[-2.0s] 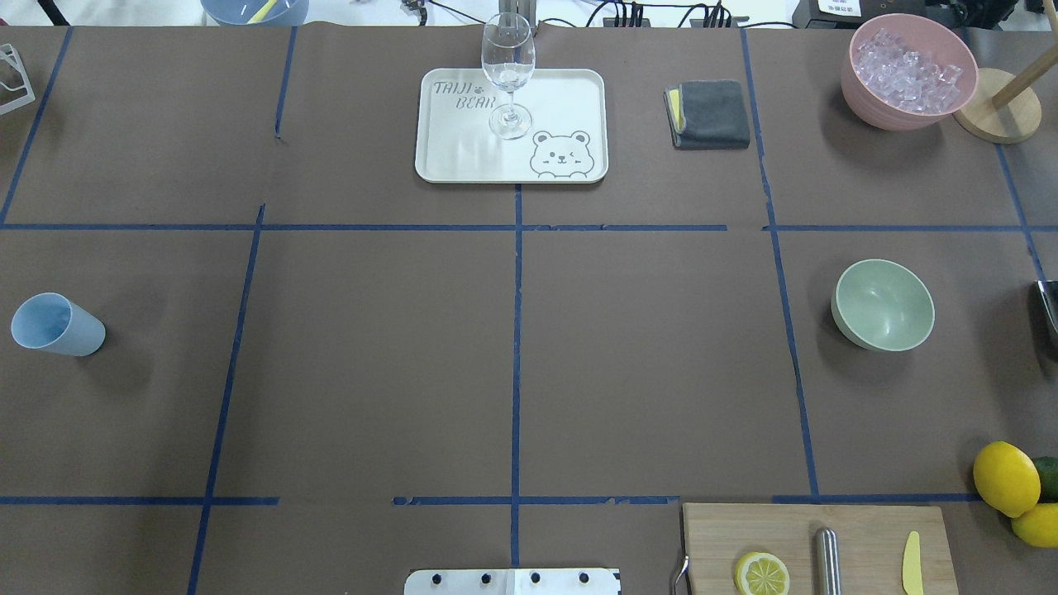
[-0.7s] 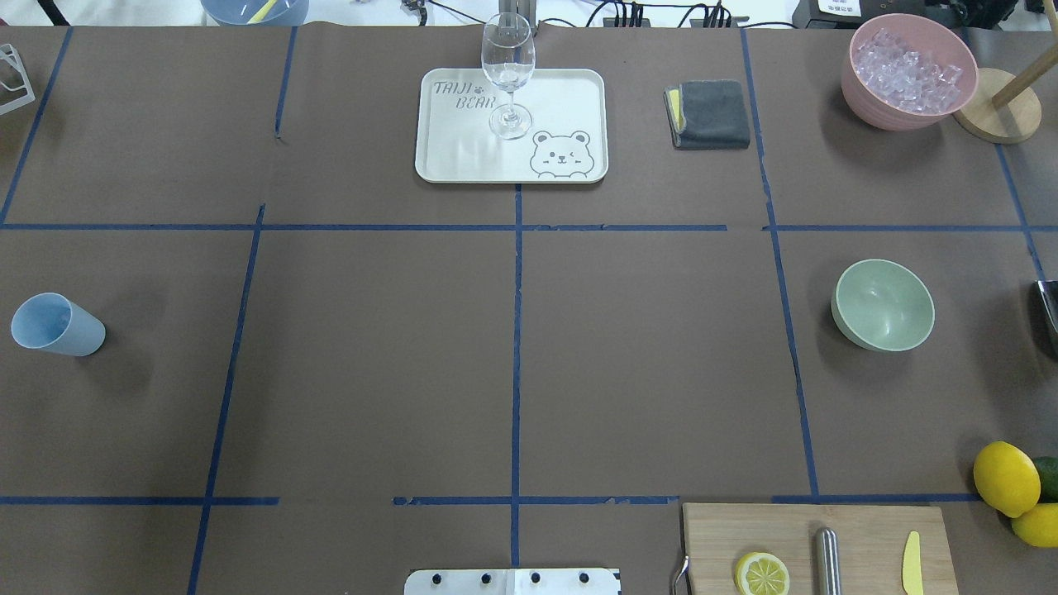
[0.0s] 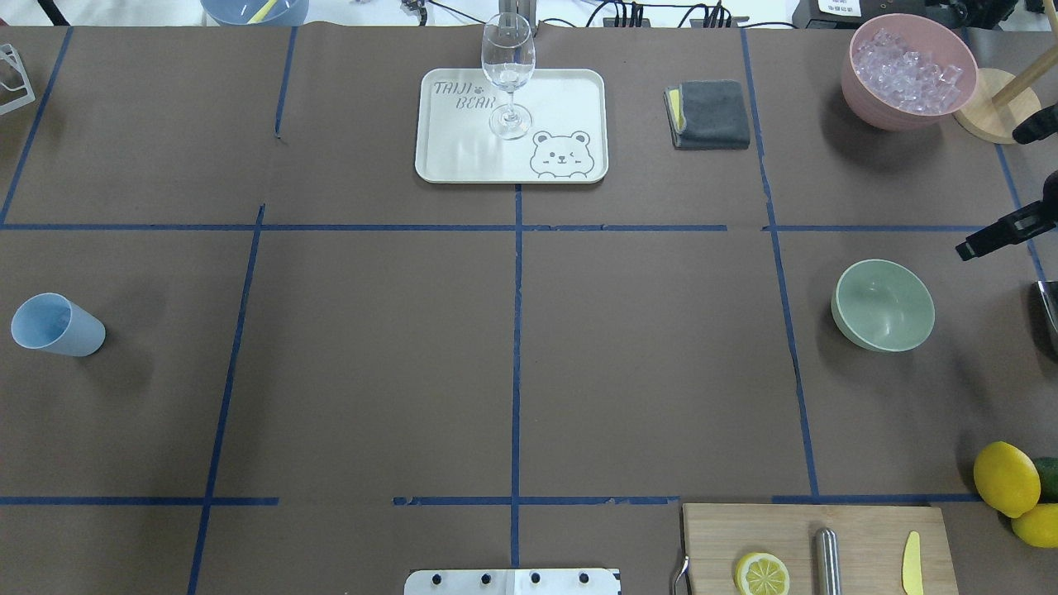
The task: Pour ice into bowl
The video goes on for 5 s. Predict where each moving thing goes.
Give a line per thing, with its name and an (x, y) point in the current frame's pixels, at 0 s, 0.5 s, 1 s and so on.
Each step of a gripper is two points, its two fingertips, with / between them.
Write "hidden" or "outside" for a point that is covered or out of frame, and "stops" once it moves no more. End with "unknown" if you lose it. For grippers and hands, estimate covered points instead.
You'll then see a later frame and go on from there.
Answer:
green bowl: (883, 306) (883, 306) (879, 306) (867, 307) (785, 288) (630, 285) (478, 298) (409, 308) (394, 314) (385, 317) (385, 317)
robot's right gripper: (965, 253)/(1018, 230) (906, 298)/(957, 283) (891, 313)/(928, 303) (897, 303)/(901, 302) (824, 281)/(826, 280) (657, 284)/(660, 284) (525, 300)/(528, 300) (450, 312)/(453, 312) (427, 317)/(432, 317) (412, 297)/(450, 297) (485, 200)/(550, 196)

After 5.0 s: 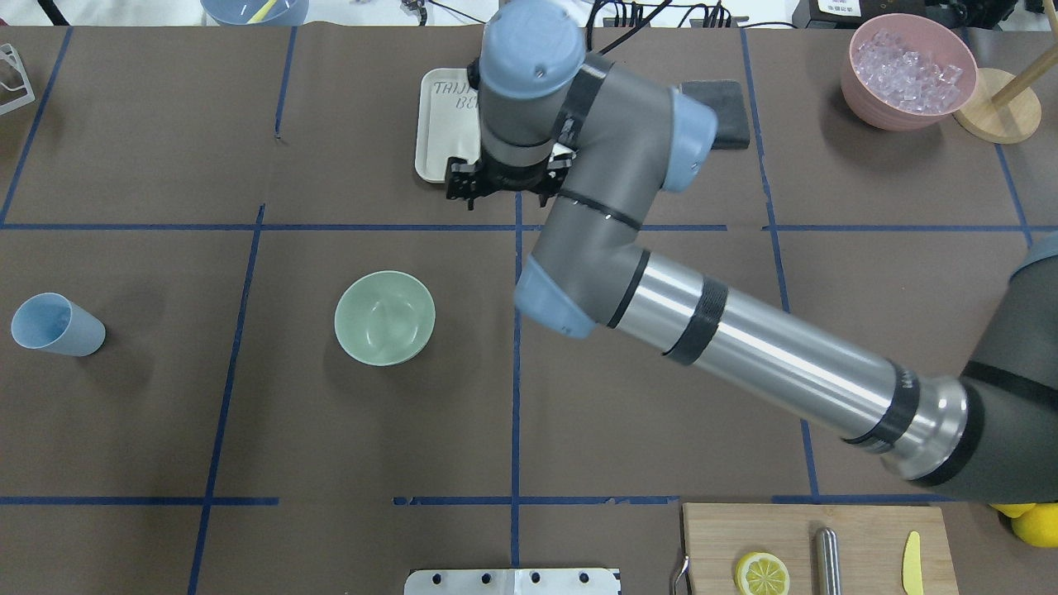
robot's left gripper: outside outside outside outside outside outside/(27, 294) outside/(49, 338) (12, 341)/(73, 347) (34, 335)/(93, 341) (39, 322)/(99, 326) (40, 317)/(99, 321)
robot's right gripper: (478, 203)/(544, 200) (694, 135)/(757, 122) (917, 133)/(975, 106) outside outside outside outside stops

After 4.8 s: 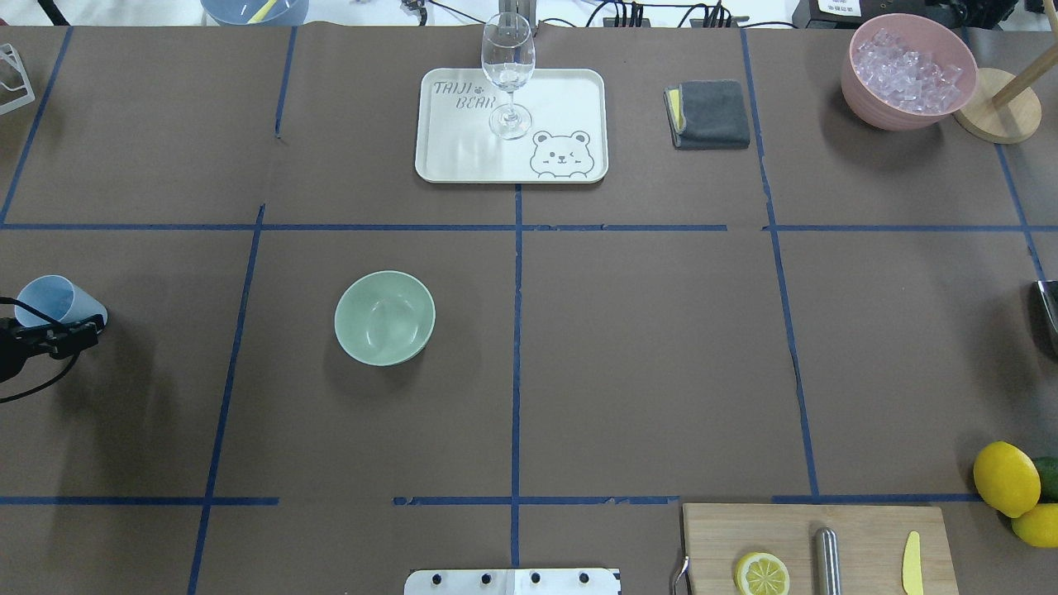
light blue cup: (61, 307) (61, 307) (55, 303) (58, 298) (60, 294) (65, 289) (72, 283) (87, 269) (110, 247) (159, 223) (229, 198)
small batch of ice cubes: hidden hidden hidden hidden hidden hidden hidden hidden (127, 240) (168, 221) (232, 199)
robot's left gripper: (40, 318)/(99, 322) (33, 317)/(91, 322) (25, 305)/(85, 309) (28, 294)/(89, 297) (40, 294)/(100, 298) (48, 294)/(104, 297) (61, 289)/(103, 292) (82, 262)/(125, 278) (106, 232)/(148, 261) (153, 206)/(194, 239) (199, 174)/(242, 205)

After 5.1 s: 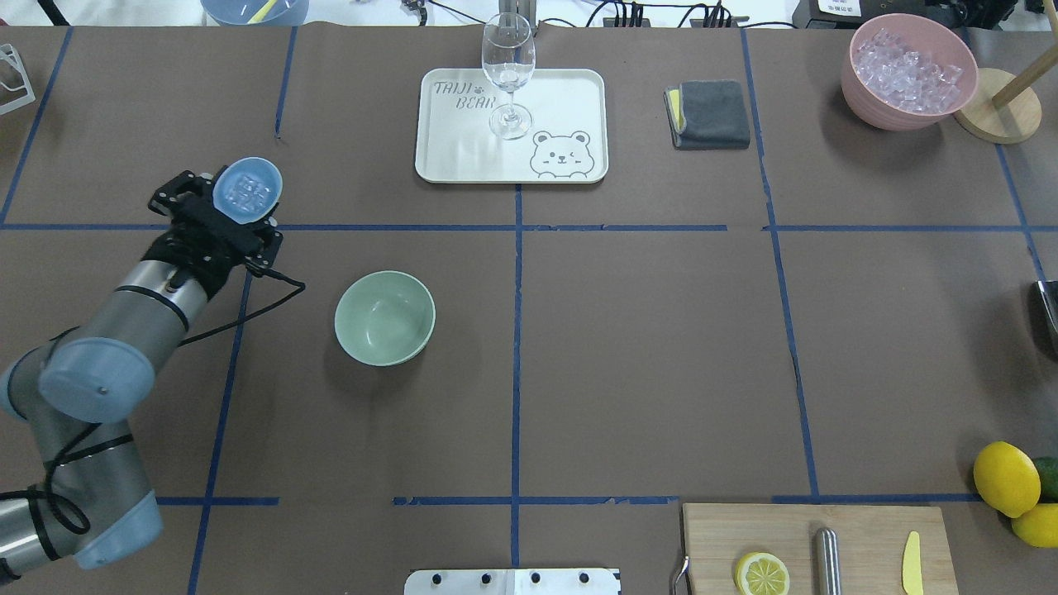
light blue cup: (246, 192) (302, 225) (319, 240) (325, 234) (331, 229) (330, 228) (329, 227) (332, 238) (331, 245) stops
small batch of ice cubes: (248, 193) (296, 225) (314, 238) hidden hidden hidden hidden hidden (359, 274) (380, 305) (398, 334)
robot's left gripper: (228, 176)/(269, 207) (285, 205)/(319, 237) (300, 216)/(325, 250) (311, 211)/(324, 245) (321, 205)/(330, 239) (325, 204)/(328, 237) (327, 205)/(322, 236) (334, 219)/(325, 247) (334, 229)/(324, 256) (327, 226)/(313, 251) (328, 229)/(313, 253)

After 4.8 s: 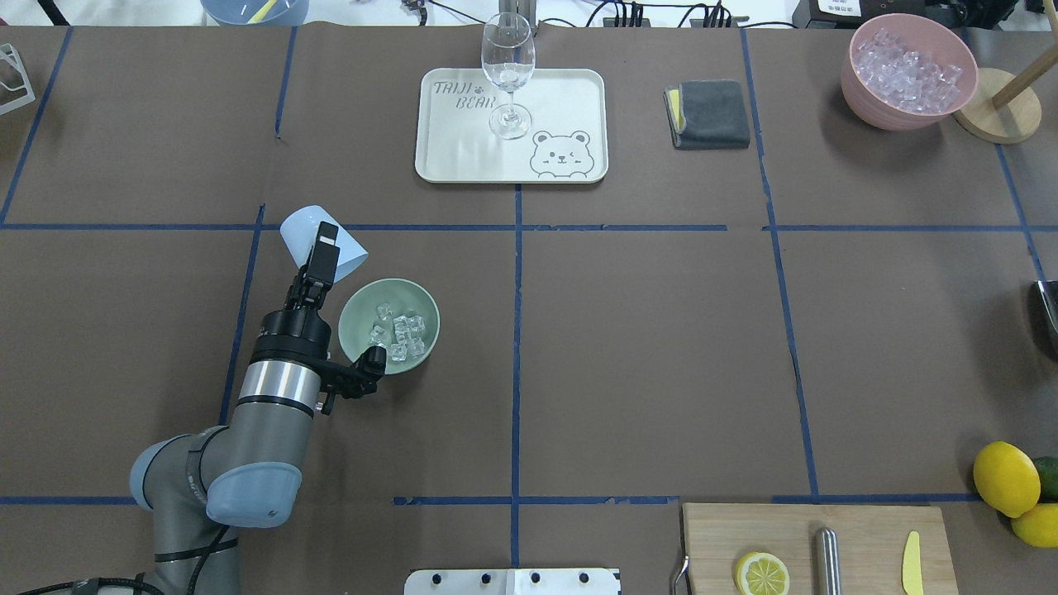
light blue cup: (324, 245) (324, 240) (322, 224) (300, 209) (238, 212) (147, 248) (93, 270) (68, 274) (60, 275) (70, 281) (82, 294)
robot's left gripper: (328, 228)/(313, 252) (328, 229)/(313, 253) (317, 200)/(317, 230) (296, 183)/(326, 222) (224, 197)/(267, 227) (139, 250)/(180, 263) (73, 270)/(114, 276) (59, 278)/(101, 282) (50, 277)/(92, 279) (61, 286)/(103, 288) (75, 297)/(116, 300)

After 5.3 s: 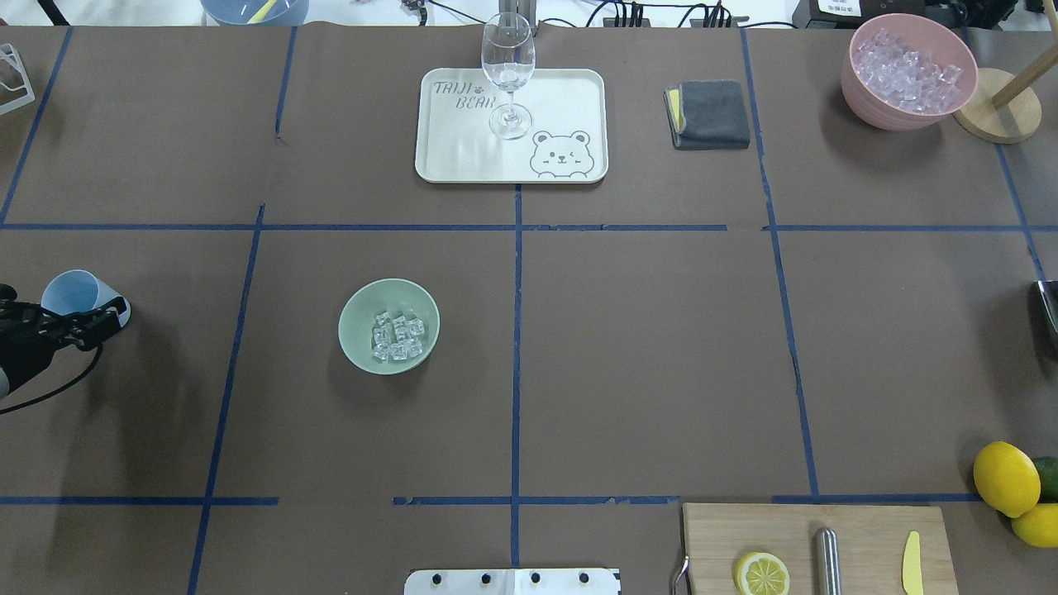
robot's left gripper: (68, 300)/(121, 304) (61, 296)/(119, 302) (31, 263)/(95, 278) outside outside outside outside outside outside stops
robot's right gripper: outside outside outside outside outside outside outside (872, 177)/(933, 170) (633, 251)/(703, 245) (453, 271)/(522, 269) (408, 306)/(472, 304)

